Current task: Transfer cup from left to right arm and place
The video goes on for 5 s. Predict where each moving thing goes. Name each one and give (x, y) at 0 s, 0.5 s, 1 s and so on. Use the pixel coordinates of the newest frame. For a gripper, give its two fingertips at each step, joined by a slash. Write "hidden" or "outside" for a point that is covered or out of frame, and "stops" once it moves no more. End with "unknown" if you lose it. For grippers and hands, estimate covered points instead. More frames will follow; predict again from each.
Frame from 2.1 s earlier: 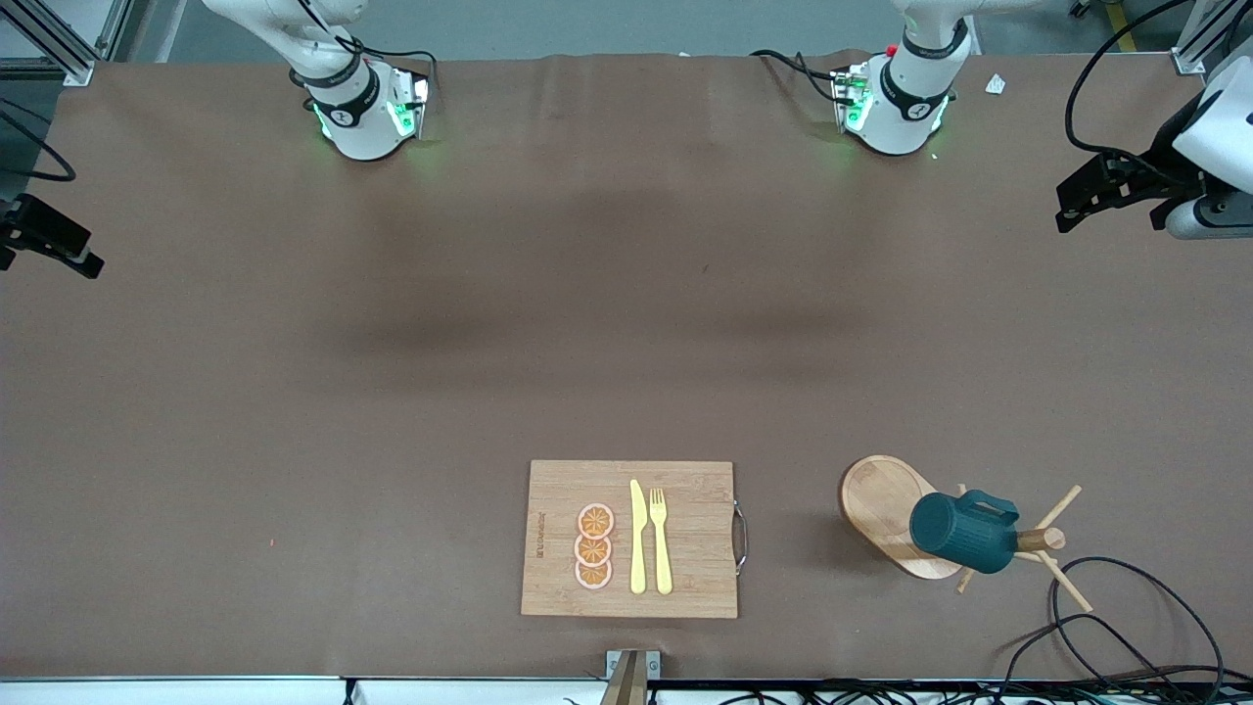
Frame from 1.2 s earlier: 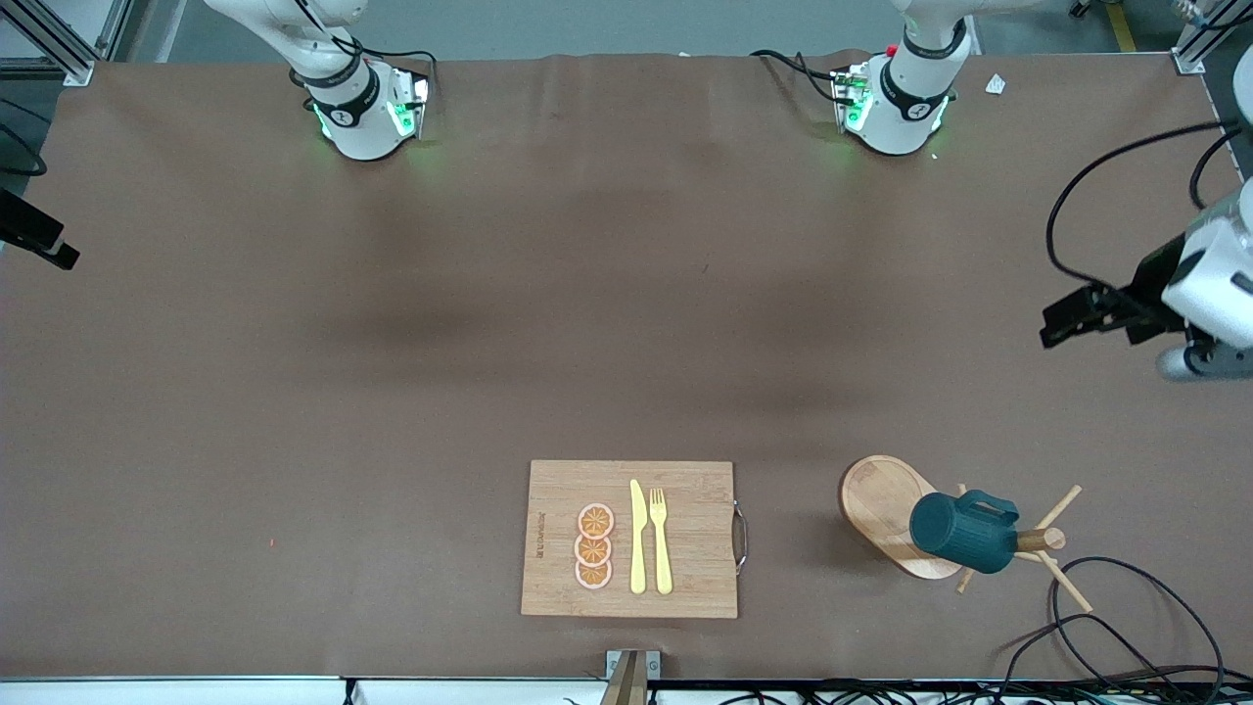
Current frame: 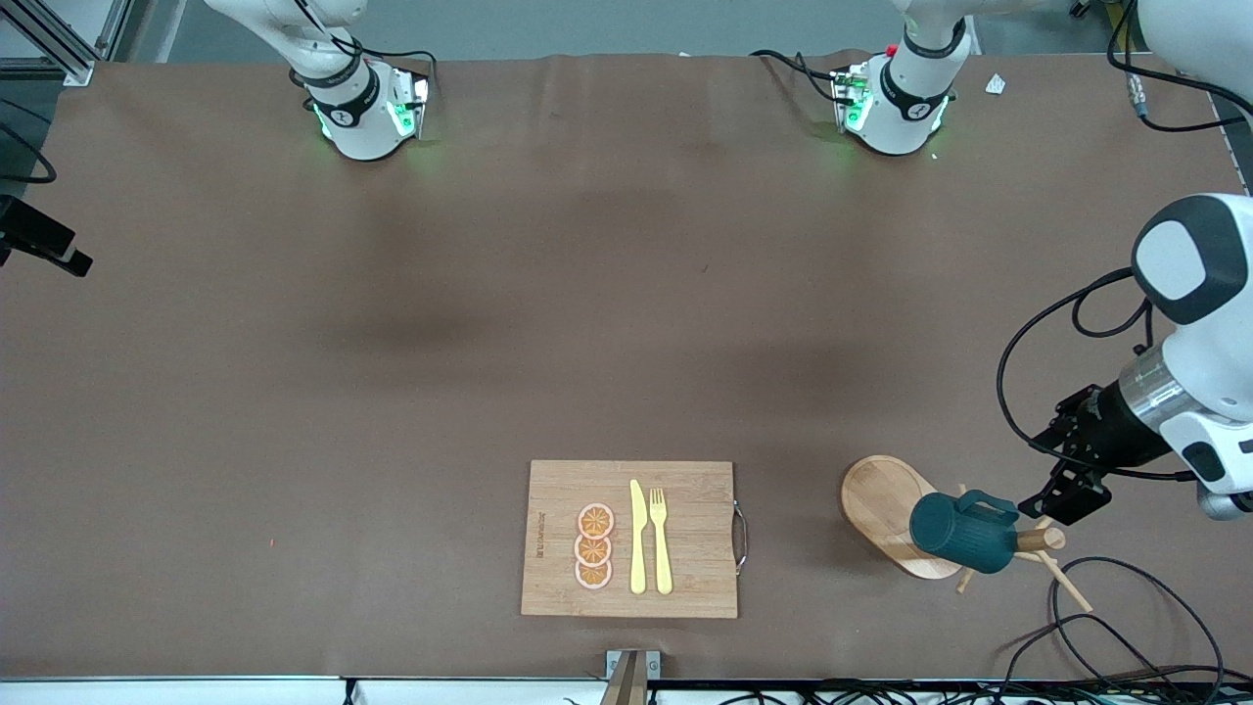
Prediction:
dark teal cup: (963, 531) (963, 531) (963, 531) (963, 531) (962, 532) (962, 532) (961, 531) (960, 529) (939, 508) (872, 472) (744, 426)
robot's left gripper: (1027, 511)/(1036, 451) (998, 539)/(992, 477) (990, 559)/(972, 497) (983, 562)/(964, 500) (971, 565)/(954, 505) (971, 564)/(955, 509) (975, 565)/(957, 510) (976, 563)/(959, 509) (966, 541)/(951, 485) (881, 505)/(876, 449) (726, 446)/(747, 401)

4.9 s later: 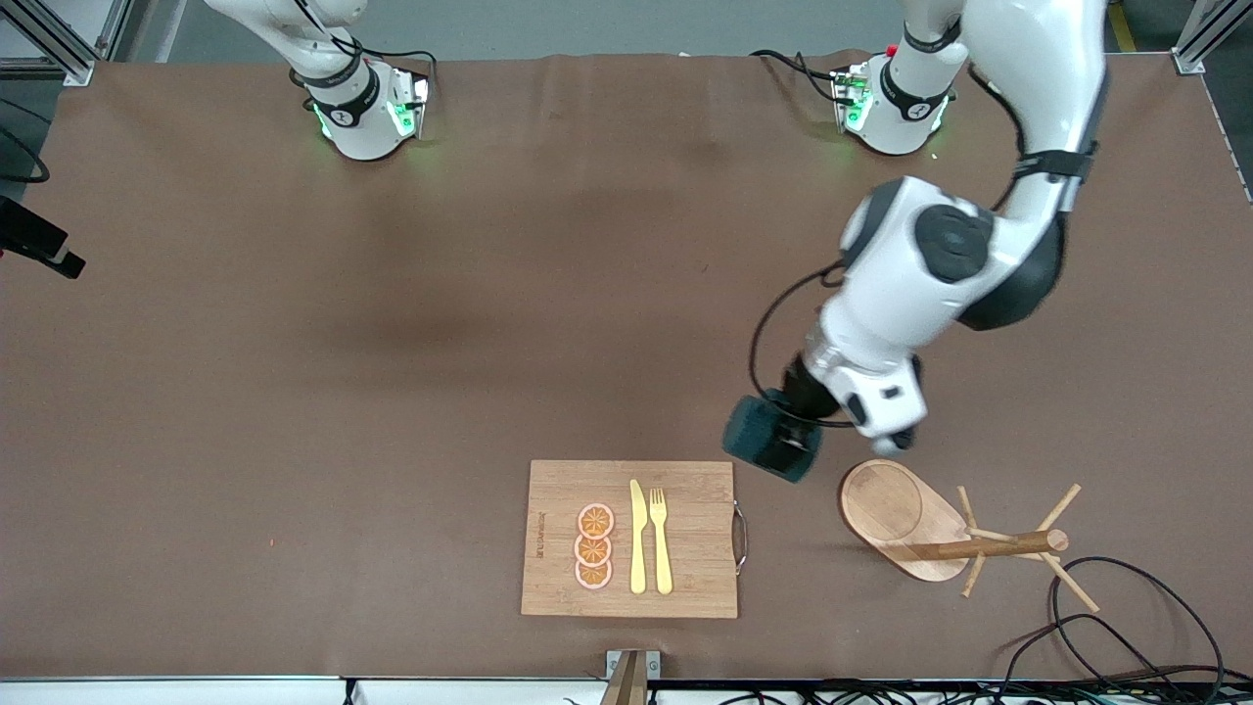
dark teal cup: (771, 437) (687, 406) (659, 396) (647, 387) (636, 370) (630, 358) stops
robot's left gripper: (756, 459)/(771, 411) (652, 410)/(690, 379) (628, 395)/(670, 374) (621, 386)/(663, 370) (608, 371)/(652, 355) (592, 326)/(637, 307) (576, 278)/(621, 251) (628, 301)/(683, 268) (762, 382)/(824, 345) (938, 393)/(1010, 359) (1027, 337)/(1112, 317)
robot's right gripper: outside/(77, 271) outside/(77, 271) outside/(77, 271) outside/(77, 274) (20, 277)/(95, 286) (21, 277)/(96, 286) (24, 276)/(99, 285) (61, 273)/(133, 280) (273, 328)/(338, 330) (508, 353)/(564, 358) (563, 353)/(615, 358)

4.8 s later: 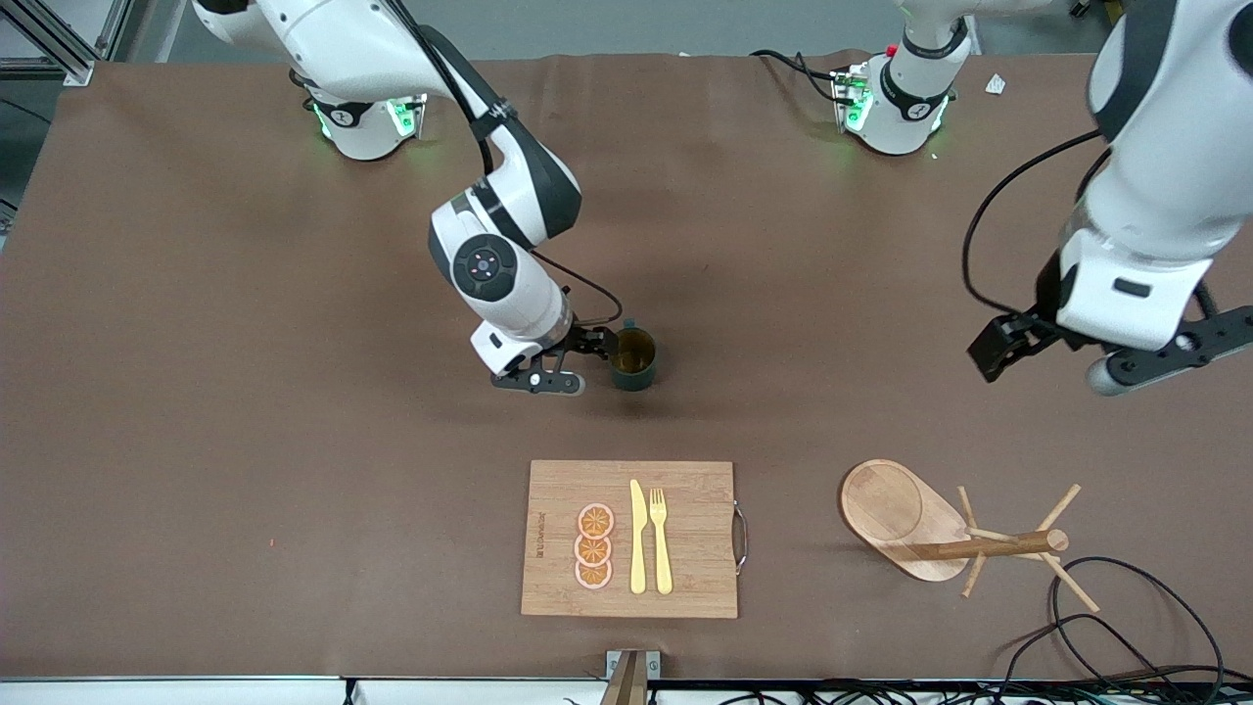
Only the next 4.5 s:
dark teal cup: (630, 358) (630, 362) (629, 366) (528, 395) (407, 430) (314, 456) (307, 456) stops
robot's left gripper: (988, 374)/(1065, 345) (1054, 297)/(1143, 286) (1058, 227)/(1142, 221) (1053, 222)/(1138, 220) (1054, 223)/(1139, 221) (1054, 225)/(1139, 223) (1051, 227)/(1136, 226) (1050, 230)/(1135, 229) (1050, 236)/(1134, 233) (1057, 224)/(1142, 221)
robot's right gripper: (550, 350)/(603, 354) (580, 353)/(621, 357) (604, 358)/(607, 358) (483, 438)/(485, 437) (310, 470)/(313, 470) (275, 469)/(277, 468) (259, 478)/(281, 466) (196, 472)/(262, 458) (84, 372)/(164, 368) (20, 266)/(106, 270)

